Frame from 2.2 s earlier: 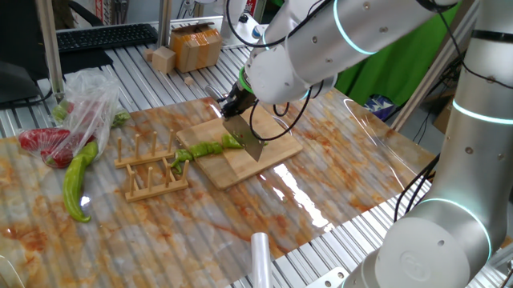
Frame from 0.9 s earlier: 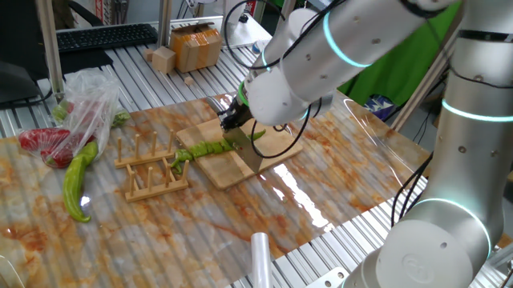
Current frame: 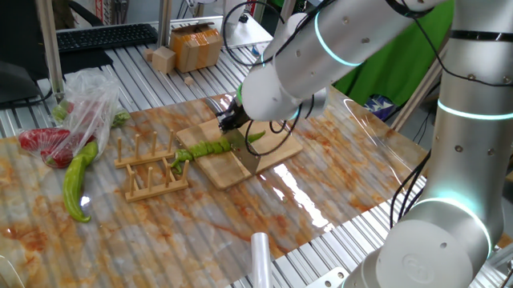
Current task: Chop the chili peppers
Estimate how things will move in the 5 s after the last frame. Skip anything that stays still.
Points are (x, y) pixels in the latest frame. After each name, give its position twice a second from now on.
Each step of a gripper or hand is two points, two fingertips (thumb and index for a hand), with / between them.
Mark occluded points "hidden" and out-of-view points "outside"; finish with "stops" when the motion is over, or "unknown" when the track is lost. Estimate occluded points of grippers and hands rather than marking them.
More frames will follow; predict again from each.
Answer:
metal cleaver: (235, 142) (235, 144) (235, 144) (235, 143) (234, 144) (234, 145) (232, 145) (230, 143) (230, 140) (235, 135) (239, 132)

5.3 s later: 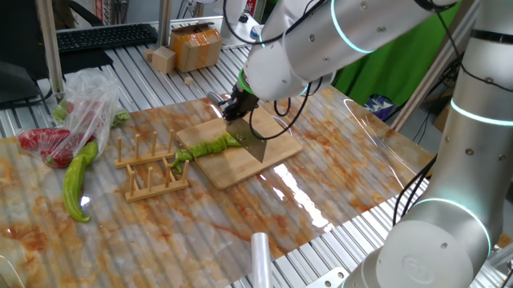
metal cleaver: (241, 132) (242, 132) (244, 131) (243, 131) (241, 134) (239, 138) (238, 139) (236, 141) (234, 142) (234, 141) (234, 138)
gripper: (227, 122)/(227, 122) (229, 121)/(229, 121) (229, 120)/(230, 120) (230, 120)/(230, 120) (227, 127)/(227, 127) (226, 128)/(226, 128) (222, 126)/(222, 126) (226, 128)/(226, 128) (223, 128)/(223, 128) stops

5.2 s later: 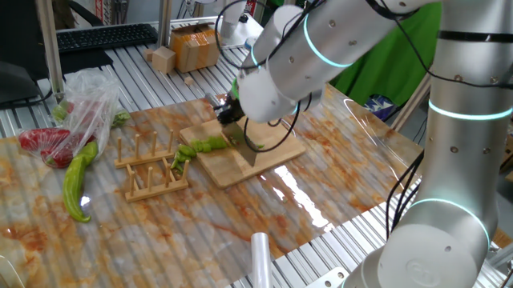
metal cleaver: (234, 137) (237, 129) (238, 125) (238, 122) (240, 120) (241, 119) (242, 117) (244, 110) (247, 104) (250, 98) (251, 97)
human hand: outside outside outside outside outside outside outside outside outside (203, 118)/(204, 129) (229, 132)/(235, 146)
gripper: (223, 123)/(224, 123) (224, 118)/(224, 118) (225, 121)/(225, 121) (225, 115)/(225, 115) (226, 111)/(226, 111) (226, 111)/(226, 111) (227, 109)/(227, 109) (230, 103)/(230, 103) (234, 97)/(234, 97) stops

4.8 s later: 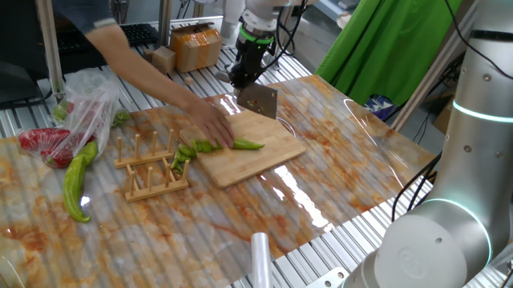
metal cleaver: (251, 97) (252, 98) (251, 98) (250, 98) (248, 97) (245, 96) (243, 95) (241, 95) (240, 95) (240, 96) (240, 101)
human hand: (228, 130)/(233, 145) (230, 135)/(238, 147) (217, 121)/(223, 131) (176, 53)/(177, 63) outside outside outside outside outside outside outside
gripper: (237, 95)/(237, 95) (236, 95)/(237, 95) (235, 93)/(235, 93) (236, 94)/(236, 94) (231, 93)/(232, 93) (230, 92)/(230, 92) (227, 91)/(227, 91) (226, 91)/(226, 91) (225, 90)/(225, 90) (224, 91)/(224, 91) (225, 97)/(225, 97)

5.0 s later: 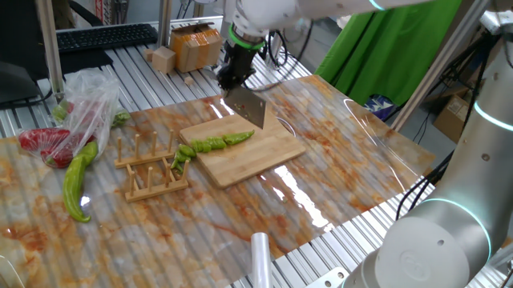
metal cleaver: (240, 101) (241, 107) (244, 114) (243, 120) (243, 126) (243, 127) (240, 135) (242, 137) (241, 136) (242, 130) (245, 126)
gripper: (224, 94)/(224, 94) (226, 101)/(227, 101) (228, 108)/(229, 107) (228, 113)/(228, 113) (229, 118)/(229, 118) (229, 119)/(229, 119) (227, 124)/(227, 124) (229, 126)/(229, 126) (227, 127)/(227, 127) (227, 124)/(228, 124) (231, 117)/(231, 117)

